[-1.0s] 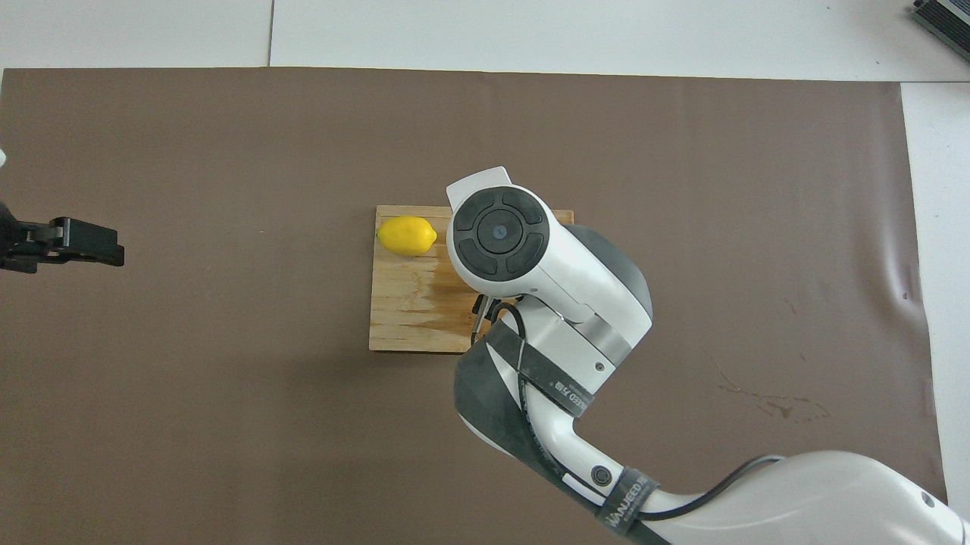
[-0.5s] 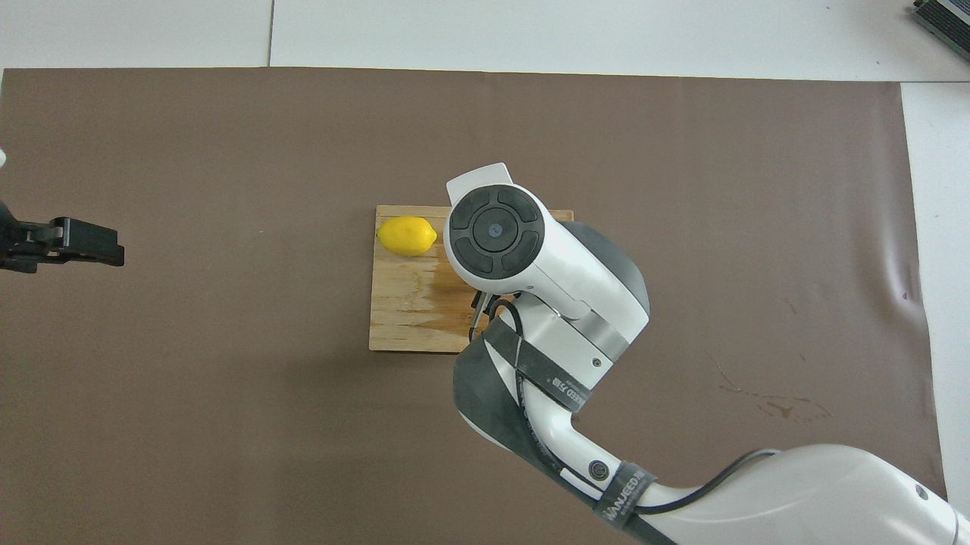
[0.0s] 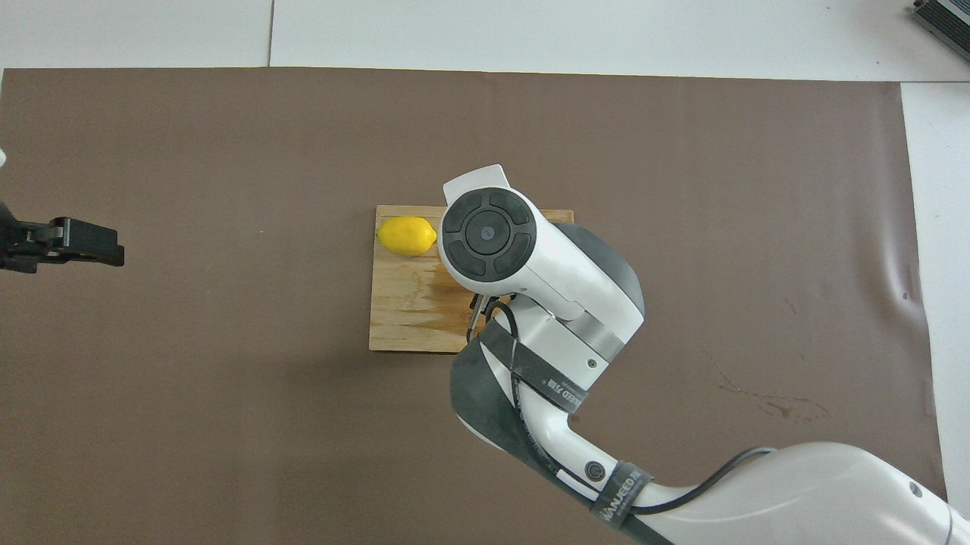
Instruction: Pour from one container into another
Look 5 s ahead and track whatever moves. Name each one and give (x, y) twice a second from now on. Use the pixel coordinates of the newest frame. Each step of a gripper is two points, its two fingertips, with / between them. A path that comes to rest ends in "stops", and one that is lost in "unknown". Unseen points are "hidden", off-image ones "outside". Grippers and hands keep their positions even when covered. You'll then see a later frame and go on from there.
small clear glass: hidden hidden hidden hidden (502, 215) (588, 186) (717, 156) (760, 197) (753, 233) (746, 250) (743, 255)
robot's right gripper: (512, 250)/(499, 279) (512, 250)/(498, 279) (513, 242)/(499, 272) (499, 237)/(484, 266) (519, 208)/(503, 239) (627, 150)/(616, 180) (724, 142)/(718, 173) (761, 185)/(755, 213) (750, 221)/(747, 248) (738, 243)/(739, 271) (742, 239)/(741, 267)

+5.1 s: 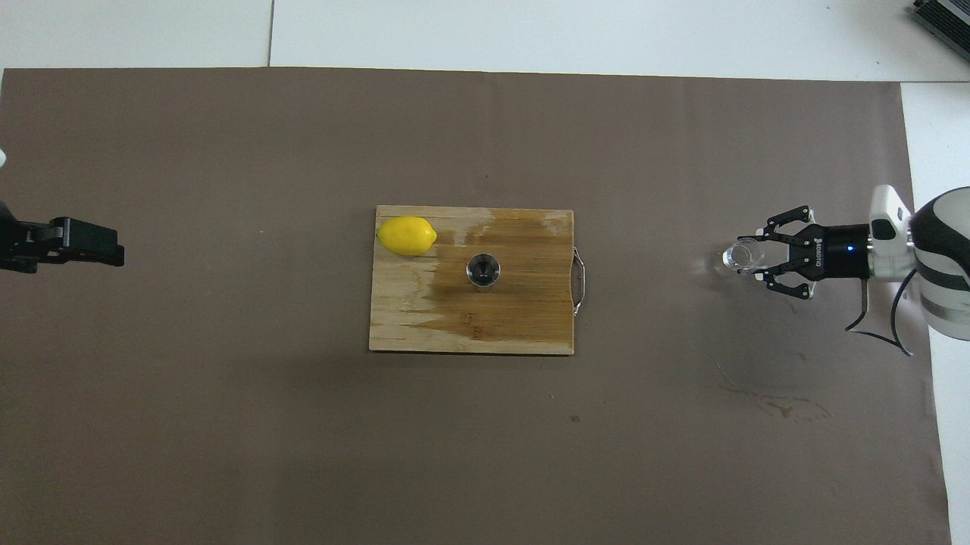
robot's right gripper: (743, 240)/(742, 267) (743, 241)/(742, 268) (745, 242)/(743, 269) (749, 243)/(746, 271) (769, 233)/(763, 285) (815, 204)/(802, 256) (842, 166)/(807, 204) (873, 166)/(810, 180) (962, 175)/(880, 175) outside/(919, 232) outside/(903, 252)

